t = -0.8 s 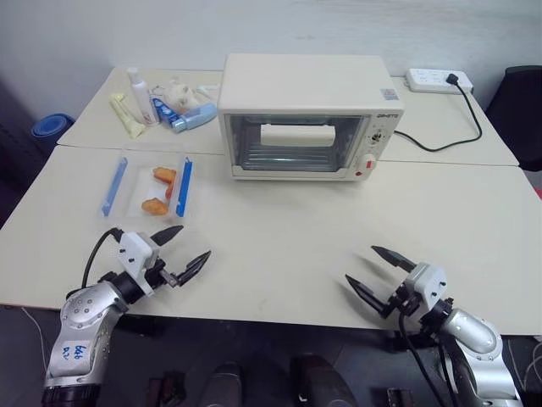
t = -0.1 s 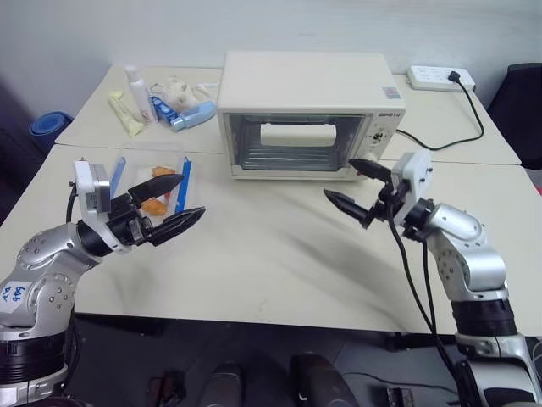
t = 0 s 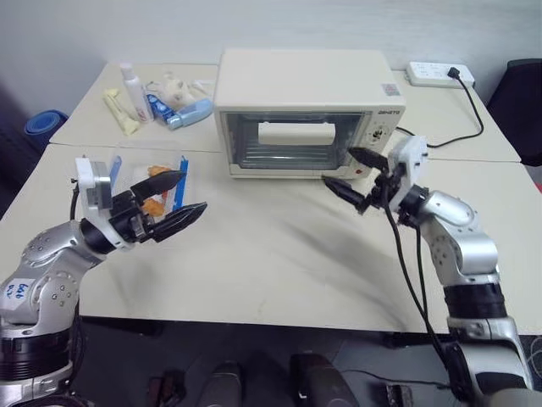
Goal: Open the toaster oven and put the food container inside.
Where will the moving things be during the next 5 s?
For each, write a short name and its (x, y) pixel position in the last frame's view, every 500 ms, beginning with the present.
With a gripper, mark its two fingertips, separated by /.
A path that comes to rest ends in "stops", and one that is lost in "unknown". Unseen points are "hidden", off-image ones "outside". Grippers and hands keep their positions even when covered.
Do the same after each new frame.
glass toaster oven door: (293, 143) (293, 151) (293, 176) (290, 192) (290, 205) (297, 206) stops
clear food container with blue clips: (146, 184) (146, 184) (146, 184) (145, 185) (146, 185) (156, 184) (161, 186) (164, 191) (166, 196) (198, 195) (261, 197)
left gripper: (186, 173)/(207, 203) (190, 178)/(212, 204) (201, 131)/(211, 139) (234, 178)/(238, 182) (231, 218)/(237, 221) (102, 247)/(133, 246) (68, 246)/(100, 246) (97, 227)/(115, 228) (127, 209)/(130, 211) (158, 187)/(159, 194) (218, 177)/(219, 184)
right gripper: (347, 149)/(321, 176) (330, 158)/(303, 188) (325, 191)/(302, 226) (368, 216)/(342, 250) (392, 219)/(366, 255) (355, 211)/(337, 253) (342, 211)/(327, 255) (345, 216)/(330, 260) (348, 220)/(333, 265) (361, 226)/(344, 269) (374, 234)/(350, 274)

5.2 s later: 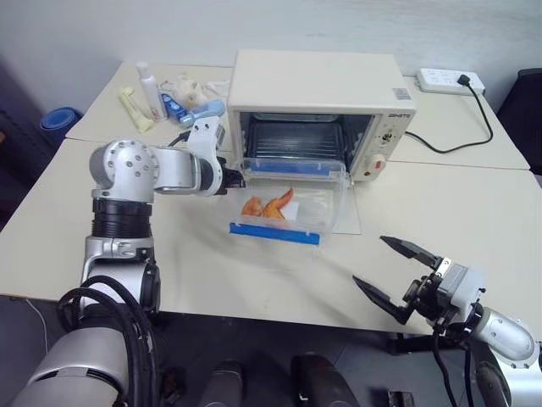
clear food container with blue clips: (287, 199) (300, 198) (294, 195) (298, 194) (309, 164) (310, 154) (304, 155) (296, 153) (295, 147) (294, 141) (293, 136)
left gripper: (244, 177)/(246, 183) (263, 166)/(263, 172) (203, 185)/(204, 188) (242, 220)/(243, 223) (260, 188)/(261, 191) (262, 181)/(263, 184) (261, 188)/(262, 191) (261, 193)/(262, 196) (264, 177)/(265, 180) (266, 161)/(269, 164) (268, 148)/(272, 151)
right gripper: (379, 237)/(351, 276) (379, 231)/(350, 270) (358, 241)/(340, 268) (327, 241)/(324, 248) (311, 208)/(311, 211) (320, 189)/(320, 192) (336, 176)/(335, 179) (346, 164)/(345, 167) (335, 159)/(334, 162) (324, 154)/(323, 157) (315, 150)/(314, 153)

